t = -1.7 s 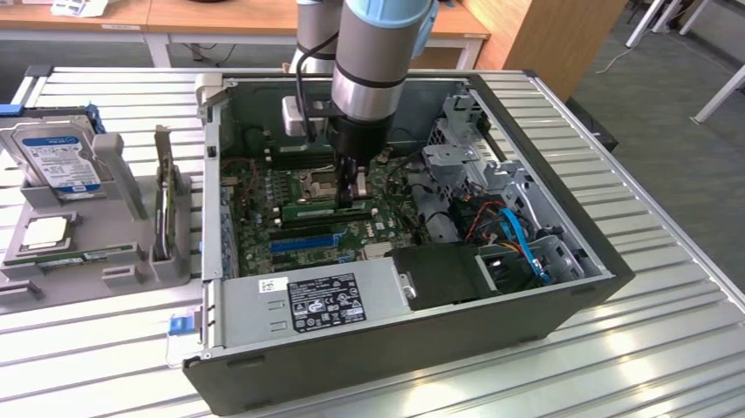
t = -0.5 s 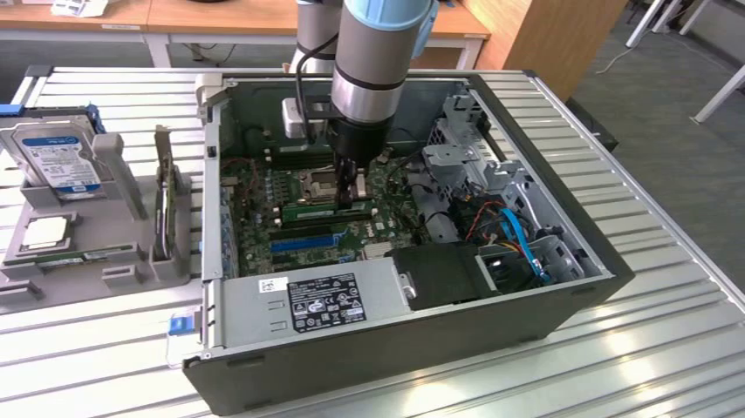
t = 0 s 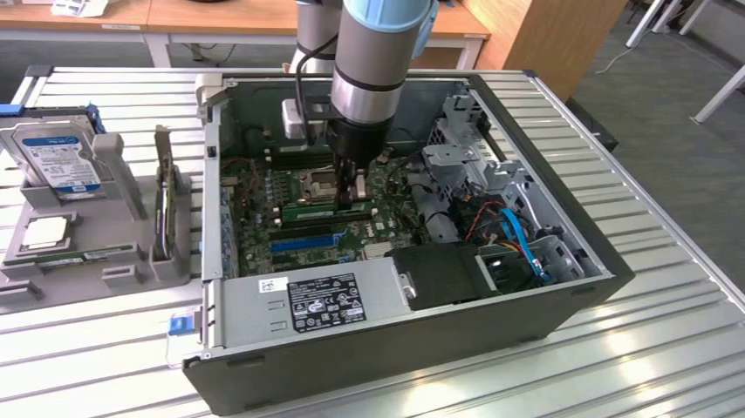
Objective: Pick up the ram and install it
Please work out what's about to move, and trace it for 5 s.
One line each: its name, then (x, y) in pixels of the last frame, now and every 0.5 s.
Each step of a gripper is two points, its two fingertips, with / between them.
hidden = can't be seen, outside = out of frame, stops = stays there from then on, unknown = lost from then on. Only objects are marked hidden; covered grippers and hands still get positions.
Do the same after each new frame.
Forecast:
black robot gripper: (342, 210)/(342, 206) (342, 211)/(342, 206) (342, 211)/(342, 207) (343, 213)/(342, 205) (343, 215)/(341, 203) (344, 214)/(342, 200) (345, 212)/(342, 198) (345, 210)/(343, 196) (346, 208)/(343, 194) (347, 203)/(343, 189) (348, 199)/(344, 185)

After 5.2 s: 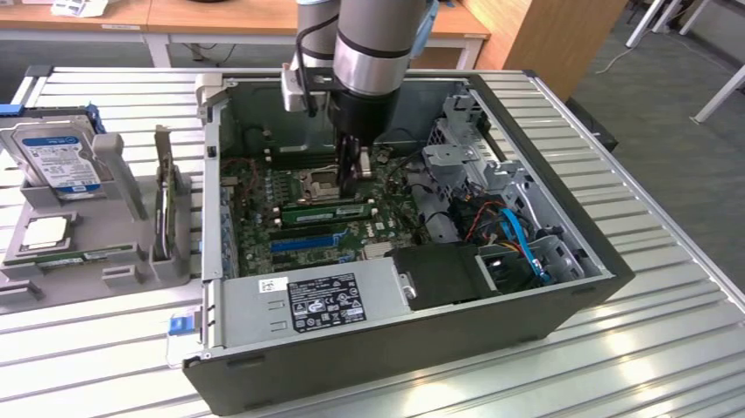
black robot gripper: (348, 197)/(345, 183) (349, 192)/(345, 178) (349, 187)/(346, 173) (350, 182)/(346, 168) (350, 176)/(347, 163) (352, 171)/(348, 157) (353, 167)/(349, 153) (353, 163)/(349, 149) stops

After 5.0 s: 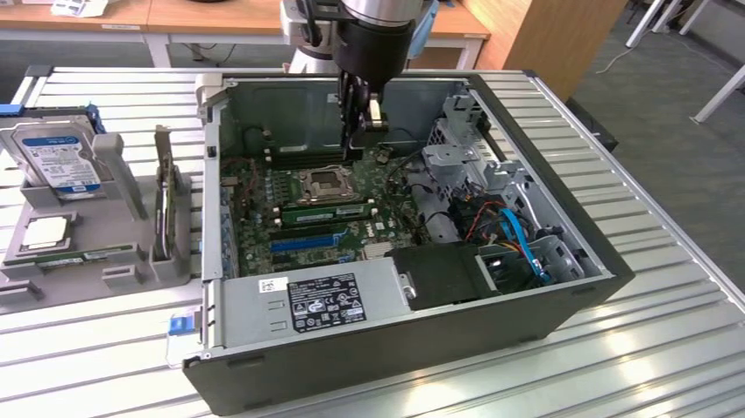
black robot gripper: (354, 160)/(349, 146) (353, 158)/(350, 148) (352, 154)/(352, 151) (352, 154)/(352, 151) (355, 154)/(355, 151) (362, 154)/(362, 150) (368, 154)/(368, 150) (375, 153)/(375, 150) stops

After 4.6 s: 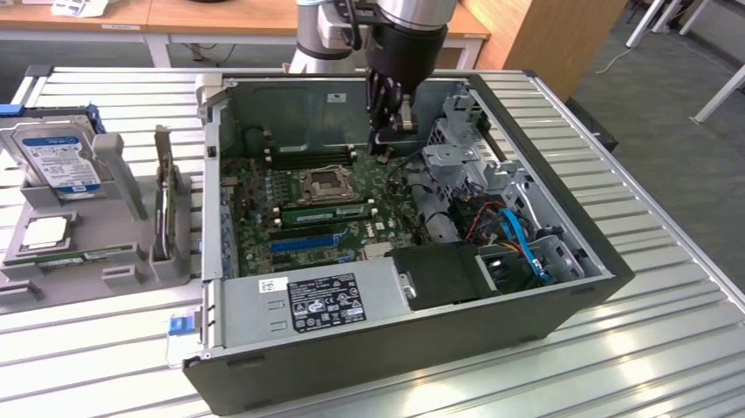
black robot gripper: (377, 154)/(377, 151) (377, 158)/(376, 155) (377, 161)/(376, 158) (376, 164)/(375, 161) (375, 168)/(375, 164) (374, 171)/(374, 167) (374, 174)/(374, 170) (373, 177)/(373, 174) (372, 181)/(372, 177) stops

